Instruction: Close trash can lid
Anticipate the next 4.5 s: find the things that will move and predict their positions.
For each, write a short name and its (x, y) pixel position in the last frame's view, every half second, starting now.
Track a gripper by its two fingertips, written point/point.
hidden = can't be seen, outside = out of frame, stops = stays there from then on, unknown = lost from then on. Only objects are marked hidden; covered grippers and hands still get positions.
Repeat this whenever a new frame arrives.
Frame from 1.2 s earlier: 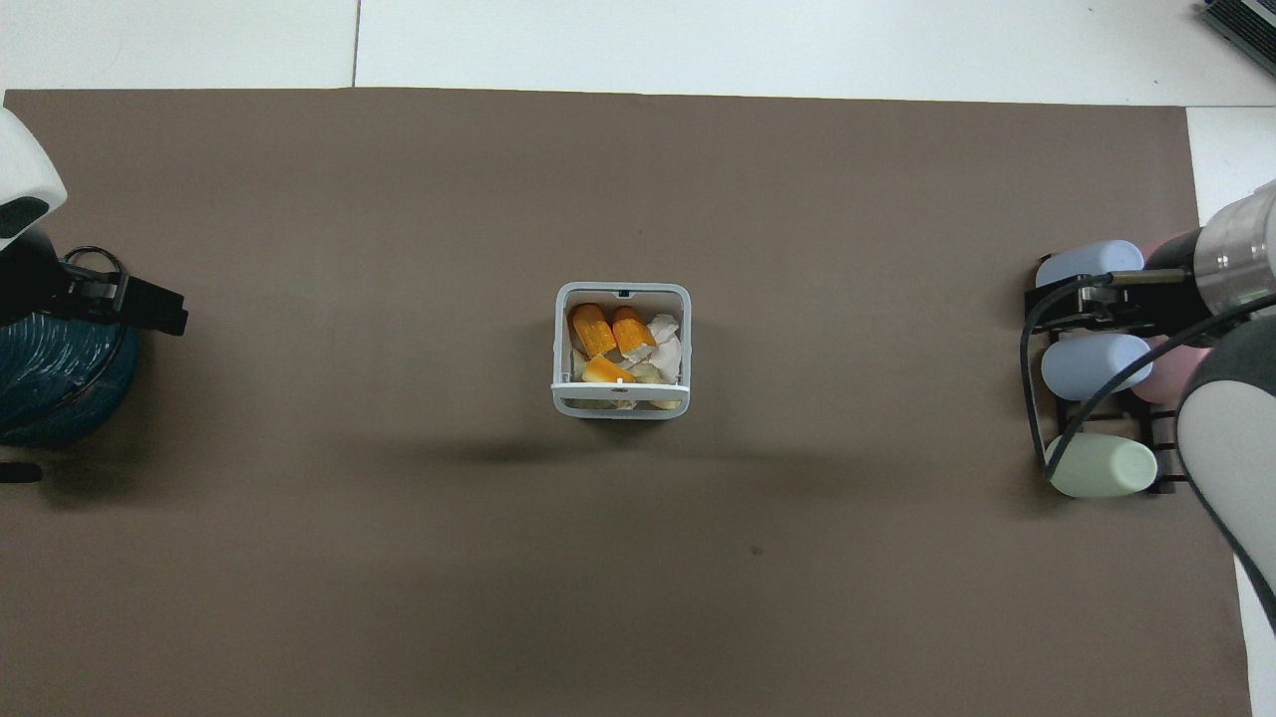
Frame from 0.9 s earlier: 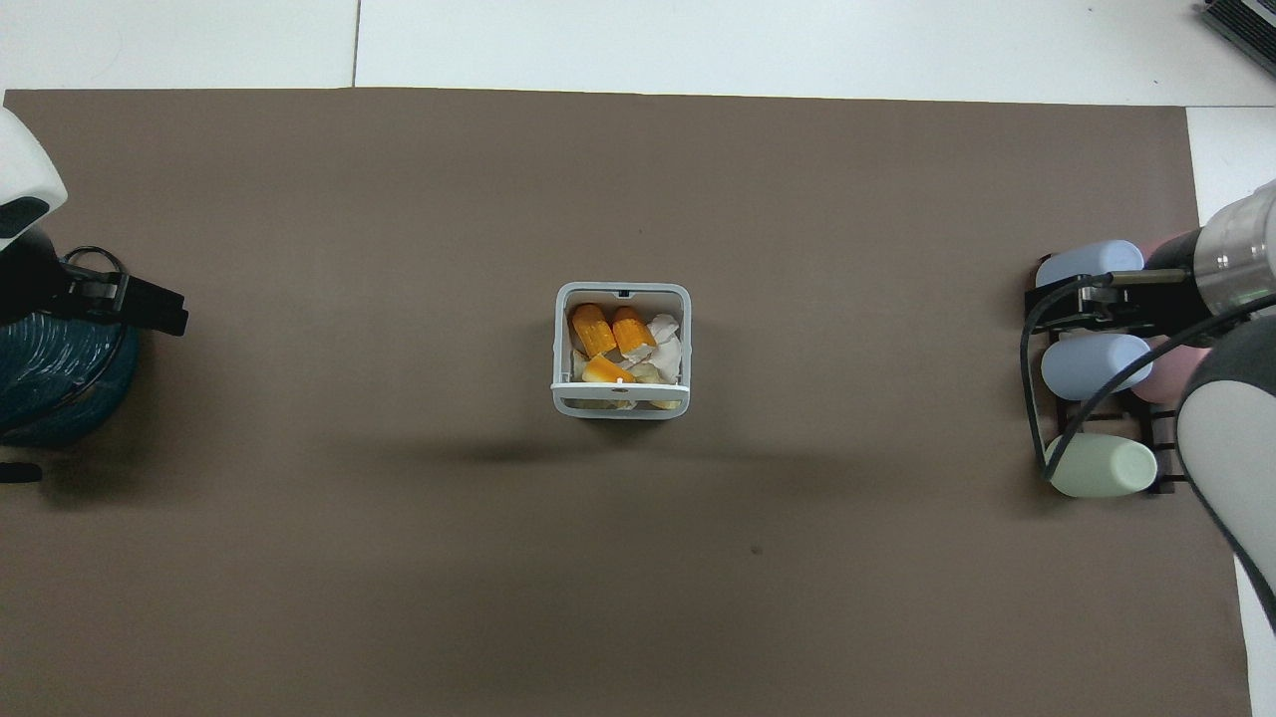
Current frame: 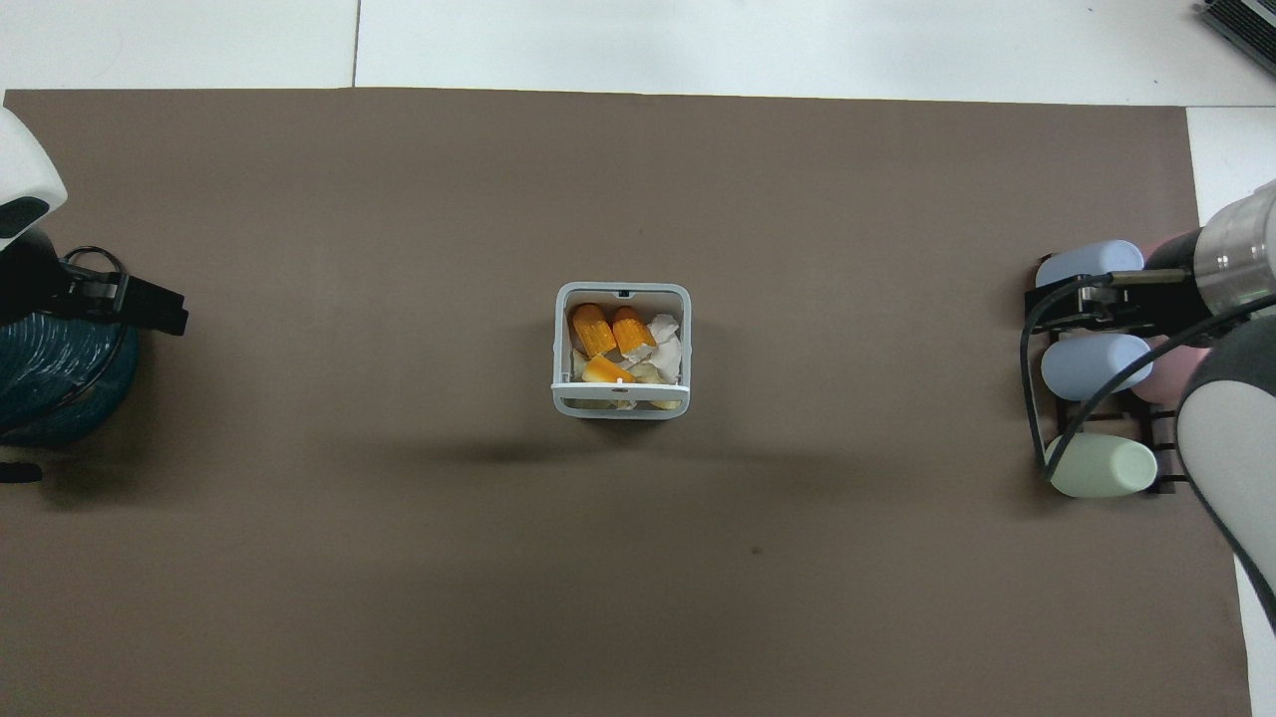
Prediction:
white trash can lid: (622, 394) (622, 394) (622, 394) (622, 391) (622, 370) (622, 351) stops
left gripper: (185, 319)/(181, 329) (245, 324)/(241, 334) (486, 413)/(484, 429) (615, 429)/(615, 443) (634, 349)/(635, 360) (629, 301)/(632, 311) (635, 297)/(637, 307) (596, 263)/(598, 275) (412, 244)/(411, 260) (250, 253)/(247, 268)

